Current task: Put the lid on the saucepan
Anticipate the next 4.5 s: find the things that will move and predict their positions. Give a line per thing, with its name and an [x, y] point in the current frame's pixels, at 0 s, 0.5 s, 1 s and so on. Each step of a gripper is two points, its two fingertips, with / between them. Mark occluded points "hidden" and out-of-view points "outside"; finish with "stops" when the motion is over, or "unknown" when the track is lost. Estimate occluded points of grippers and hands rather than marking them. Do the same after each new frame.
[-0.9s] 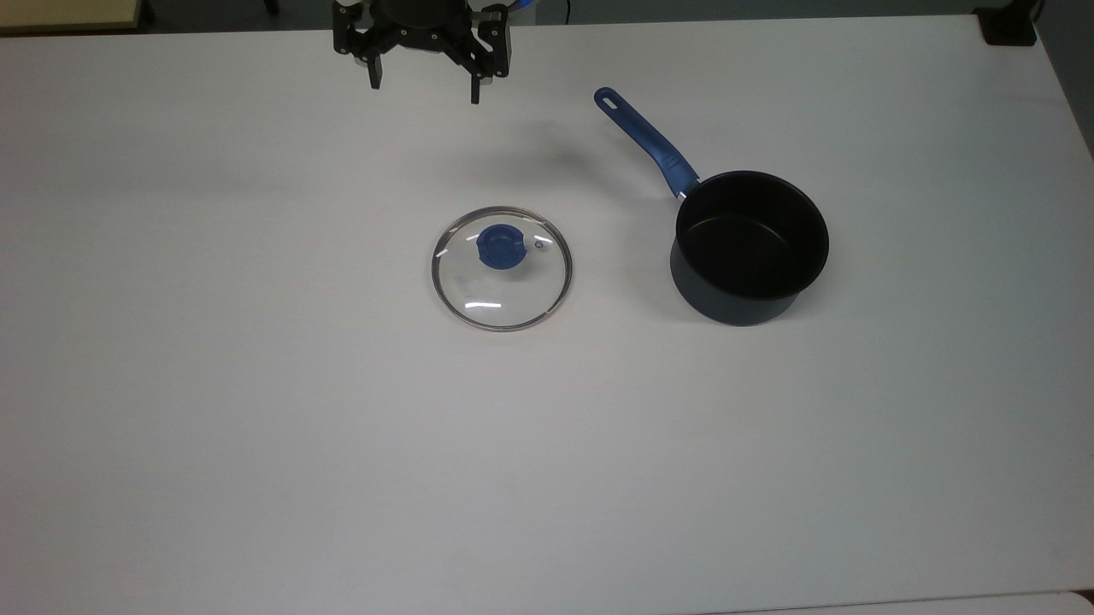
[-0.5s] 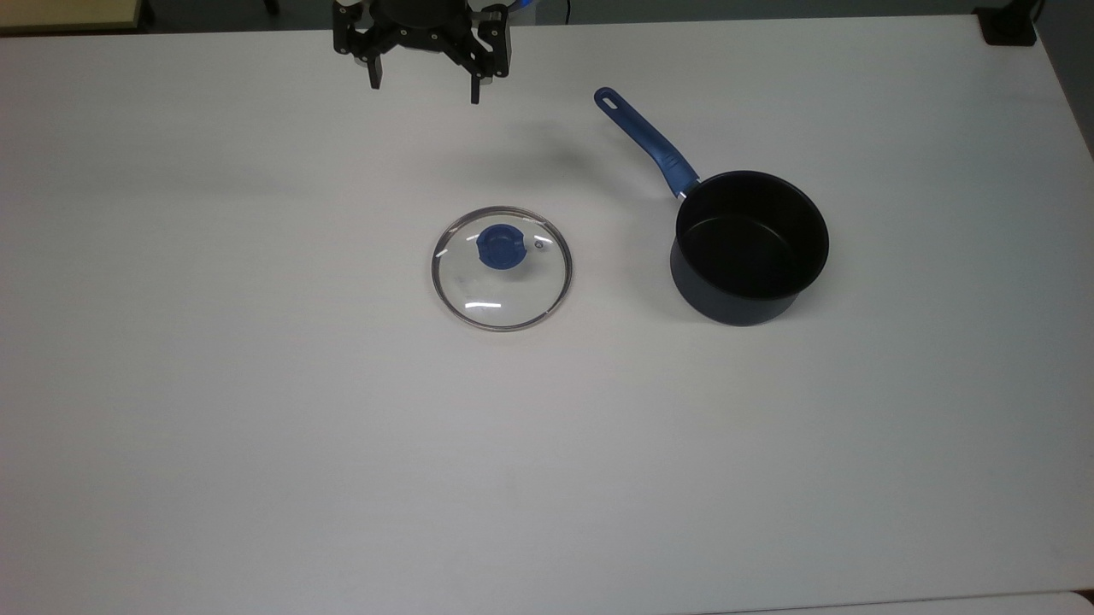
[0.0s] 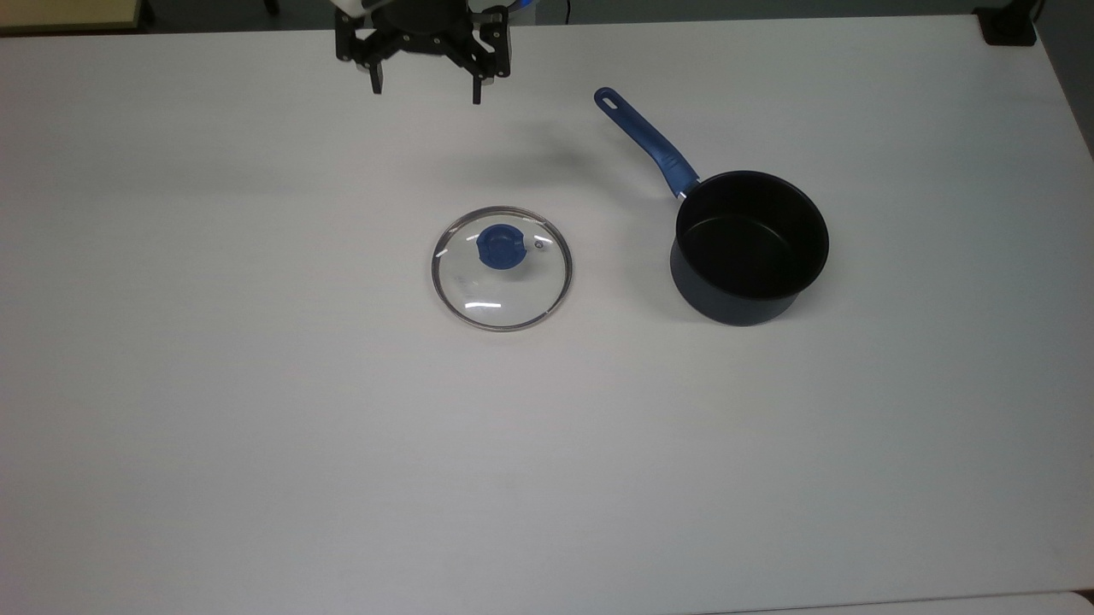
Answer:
glass lid with blue knob: [501, 266] [501, 266] [501, 266] [501, 266] [502, 273] [578, 256] [694, 224] [742, 217] stops
gripper: [384, 89]/[474, 97] [409, 168]/[489, 161] [454, 235]/[527, 222] [471, 258]/[530, 244] [481, 263]/[527, 252] [539, 252]/[589, 242] [686, 203]/[737, 190] [732, 197]/[779, 183] [734, 207]/[782, 193] [718, 202]/[797, 186]

